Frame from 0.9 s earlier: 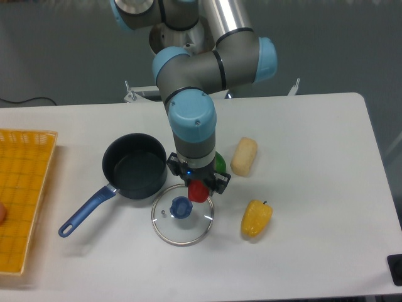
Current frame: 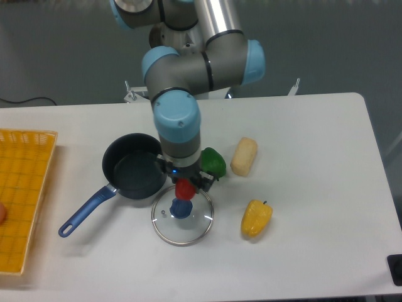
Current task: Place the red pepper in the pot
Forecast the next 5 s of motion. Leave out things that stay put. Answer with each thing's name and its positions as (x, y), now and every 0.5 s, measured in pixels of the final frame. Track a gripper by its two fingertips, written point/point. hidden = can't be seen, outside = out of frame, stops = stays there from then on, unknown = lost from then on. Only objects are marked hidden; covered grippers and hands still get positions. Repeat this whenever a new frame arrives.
red pepper: (186, 184) (159, 181) (138, 175) (130, 167) stops
gripper: (195, 189)/(181, 183) (166, 186)/(152, 180) (144, 181)/(130, 174) (133, 171)/(120, 164) stops

